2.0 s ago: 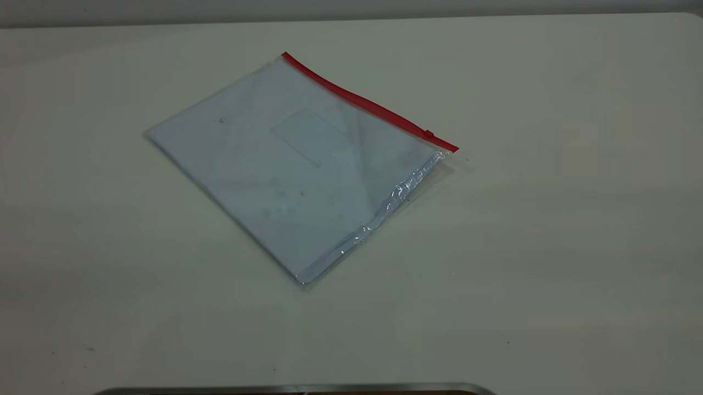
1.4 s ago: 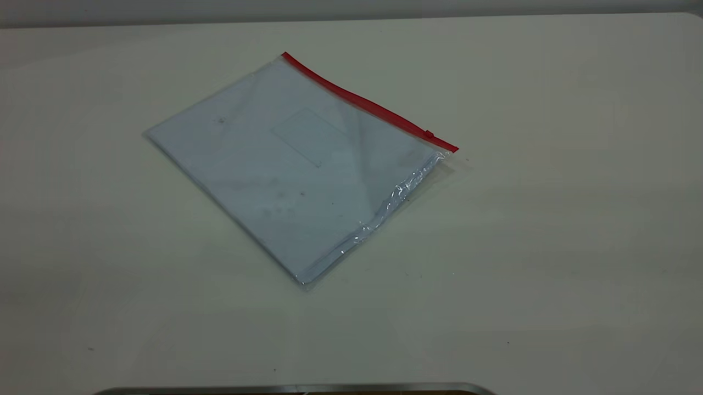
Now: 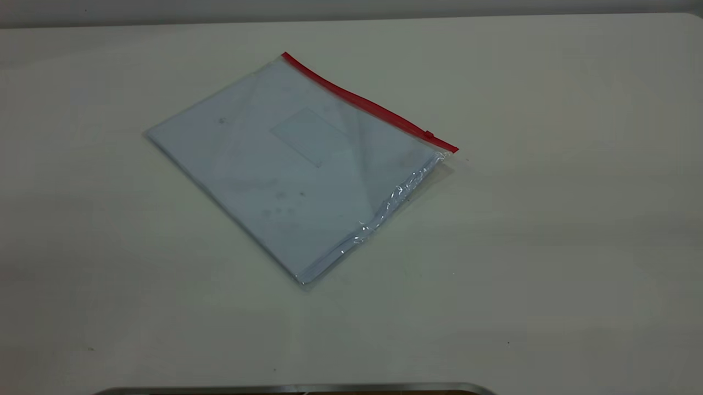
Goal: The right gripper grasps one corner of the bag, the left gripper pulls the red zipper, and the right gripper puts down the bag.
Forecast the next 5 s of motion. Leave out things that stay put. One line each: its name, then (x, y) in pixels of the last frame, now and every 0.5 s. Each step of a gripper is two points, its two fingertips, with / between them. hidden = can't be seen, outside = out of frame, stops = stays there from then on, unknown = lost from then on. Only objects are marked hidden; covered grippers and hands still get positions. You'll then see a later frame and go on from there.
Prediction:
clear plastic bag with red zipper: (301, 163) (301, 163) (301, 163) (301, 163) (301, 163) (299, 162) (298, 161) (296, 159) (290, 159) (271, 168) (281, 217)
robot's right gripper: outside outside (591, 83)/(628, 95) (495, 124)/(520, 138) (427, 159)/(451, 170) (403, 164)/(420, 171) (406, 165)/(418, 171) (405, 142)/(419, 149) (399, 141)/(400, 141) (371, 61)/(372, 61) (400, 151)/(400, 151)

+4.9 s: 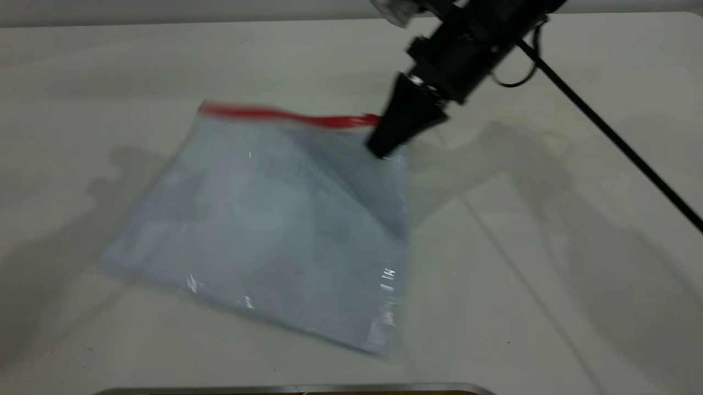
clear plastic bag with red zipper: (281, 218) (280, 212) (278, 206) (278, 204) (278, 204) (279, 204) (286, 194) (299, 182) (314, 171) (324, 166) (328, 175)
robot's left gripper: outside outside (324, 25)/(340, 29) (378, 61)/(392, 68) (376, 67)/(389, 73) (380, 75)/(385, 77) (379, 71)/(381, 72) (351, 61)/(354, 62) (312, 61)/(314, 63) (238, 74)/(241, 75) (185, 88)/(188, 89)
robot's right gripper: (382, 148)/(383, 148) (382, 114)/(383, 114) (380, 113)/(381, 113) (380, 112)/(381, 113) (381, 112)/(381, 112) (382, 113)/(383, 113) (384, 104)/(385, 104) (394, 82)/(395, 83) (414, 70)/(415, 71) (422, 64)/(423, 65) (421, 63)/(422, 64)

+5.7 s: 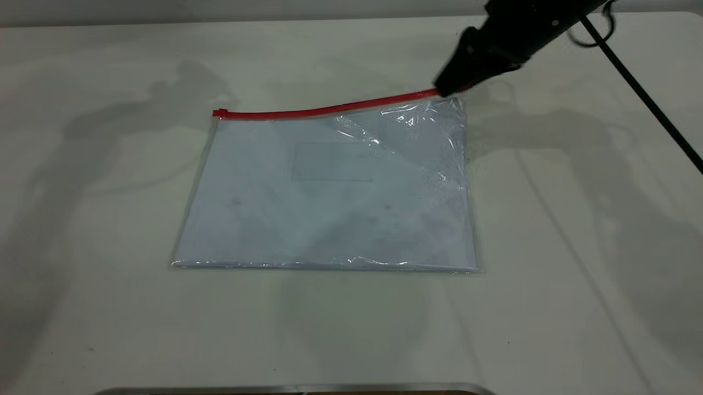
robot's right gripper: (444, 87)/(459, 83) outside outside stops

